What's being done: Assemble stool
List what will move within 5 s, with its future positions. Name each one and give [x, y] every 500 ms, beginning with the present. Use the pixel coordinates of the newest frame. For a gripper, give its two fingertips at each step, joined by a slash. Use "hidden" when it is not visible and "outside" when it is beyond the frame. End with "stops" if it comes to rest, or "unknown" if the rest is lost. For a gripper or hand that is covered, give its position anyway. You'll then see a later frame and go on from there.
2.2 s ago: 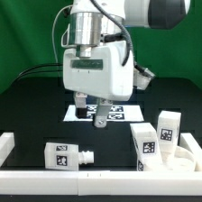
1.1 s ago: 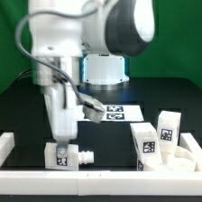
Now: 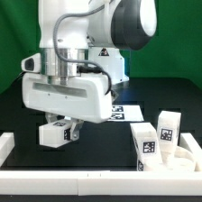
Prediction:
white stool leg: [58, 132] [59, 133] [61, 128] [62, 126] [63, 126] [63, 127] [63, 127] [63, 127] [63, 127] [63, 127] [61, 119]
gripper: [59, 137]/[70, 141] [54, 136]/[68, 139] [56, 131]/[71, 132] [57, 130]/[71, 132] [57, 128]/[72, 131] [48, 123]/[76, 125] [36, 126]/[65, 128] [45, 122]/[73, 127] [47, 121]/[74, 126] [47, 123]/[72, 129] [52, 121]/[65, 123]

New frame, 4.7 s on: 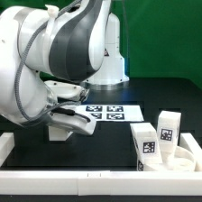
white stool leg: [62, 127] [61, 114] [69, 98] [110, 74] [146, 84] [170, 94] [175, 109] [176, 119] [179, 129] [184, 136] [182, 139]
gripper: [49, 123]/[69, 128] [53, 106]/[67, 108] [54, 98]/[70, 99] [93, 67]/[112, 66] [145, 75]/[165, 73] [159, 83]/[180, 80] [166, 98]/[186, 95] [171, 114]/[191, 113] [173, 121]/[193, 121] [176, 126]/[196, 125] [173, 132]/[193, 132]

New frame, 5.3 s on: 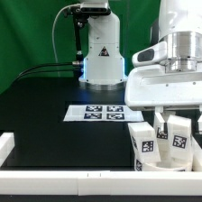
white stool leg: [181, 141] [179, 141] [179, 141] [179, 141] [179, 141] [179, 141] [177, 142] [172, 144] stops
round white stool seat: [163, 162] [163, 162] [163, 162] [163, 162] [163, 162] [163, 162] [163, 162] [160, 161] [159, 161] stops
white stool leg: [145, 144] [145, 144] [145, 144] [145, 144] [145, 144] [145, 144] [143, 144] [138, 143] [136, 142] stops
gripper: [173, 133]/[192, 133] [165, 125]/outside [159, 117]/[199, 118] [161, 116]/[200, 114] [168, 123]/[193, 117] [172, 129]/[188, 120] [171, 128]/[185, 122] [179, 122]/[181, 122] [172, 117]/[173, 117] [156, 117]/[177, 115] [156, 132]/[193, 131]

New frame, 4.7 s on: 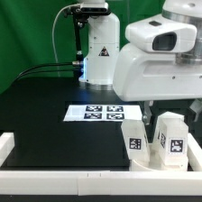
white stool leg: [173, 144] [173, 144] [169, 142] [171, 142] [172, 143] [172, 143] [173, 143] [176, 143] [180, 145] [184, 147] [187, 147]
round white stool seat: [158, 161] [158, 161] [156, 160] [156, 159] [156, 159] [156, 159] [157, 160] [158, 161] [162, 161] [166, 161] [166, 162]
white stool leg: [136, 141] [136, 141] [134, 140] [133, 140] [133, 140] [133, 140] [134, 141] [136, 142] [139, 141] [143, 141] [145, 143]
white stool leg: [167, 135] [167, 135] [165, 134] [165, 134] [165, 134] [165, 134] [164, 134] [164, 135] [169, 136] [174, 137] [171, 135]
gripper: [152, 122]/[186, 120] [156, 134]/[194, 134] [170, 134]/[180, 135] [175, 136]/[175, 136] [165, 120]/[179, 123] [146, 120]/[183, 128] [156, 128]/[191, 139] [163, 131]/[181, 137] [170, 131]/[182, 138] [179, 132]/[180, 139] [187, 132]/[183, 140]

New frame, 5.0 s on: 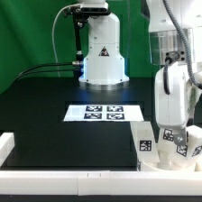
white stool leg: [187, 147] [187, 147] [187, 147] [187, 147] [187, 147] [188, 147] [190, 145] [186, 146] [185, 147] [183, 147] [179, 146]
white stool leg: [145, 143] [145, 143] [145, 143] [145, 143] [145, 143] [147, 144] [155, 148] [151, 148] [148, 146] [146, 145] [144, 145]
white stool leg: [171, 135] [171, 135] [171, 135] [171, 135] [171, 135] [168, 135] [157, 134] [162, 134] [165, 134] [168, 135] [166, 134]
gripper: [187, 132]/[183, 140] [179, 120]/[199, 134] [179, 121]/outside [172, 119]/outside [175, 135]/outside [181, 142]/outside [184, 141]/outside [174, 138]/[195, 144] [169, 134]/[177, 143] [169, 133]/[169, 142] [184, 137]/[181, 143]

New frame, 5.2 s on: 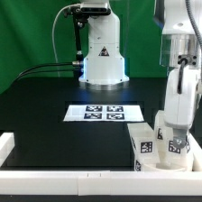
white stool leg: [177, 146] [177, 146] [177, 146] [178, 146] [179, 146] [181, 146] [181, 146] [181, 146] [180, 145] [181, 145] [184, 146]
gripper: [184, 136]/[181, 144] [176, 118]/[200, 128] [169, 117]/outside [156, 115]/[200, 117] [179, 123]/outside [176, 127]/outside [165, 127]/outside [163, 128]/outside [161, 132]/[200, 136] [170, 132]/[191, 136] [179, 131]/[194, 138]

